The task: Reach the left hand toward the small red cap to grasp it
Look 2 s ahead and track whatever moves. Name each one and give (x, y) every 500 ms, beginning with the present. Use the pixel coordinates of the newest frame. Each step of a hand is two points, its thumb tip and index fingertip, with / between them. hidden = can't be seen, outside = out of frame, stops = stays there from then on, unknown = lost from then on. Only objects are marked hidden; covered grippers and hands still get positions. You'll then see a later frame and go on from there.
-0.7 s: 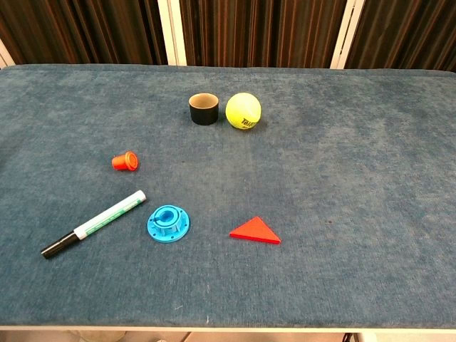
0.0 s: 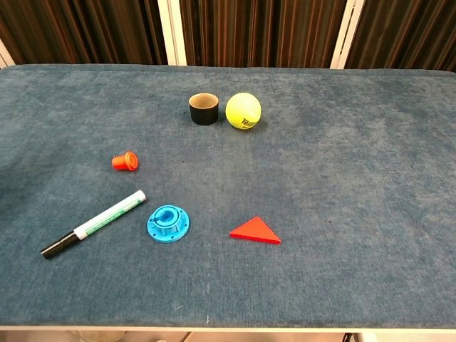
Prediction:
left robot hand: outside (61, 174)/(89, 123) (109, 176)/(127, 147) (117, 172)/(126, 152) (118, 167)/(125, 150)

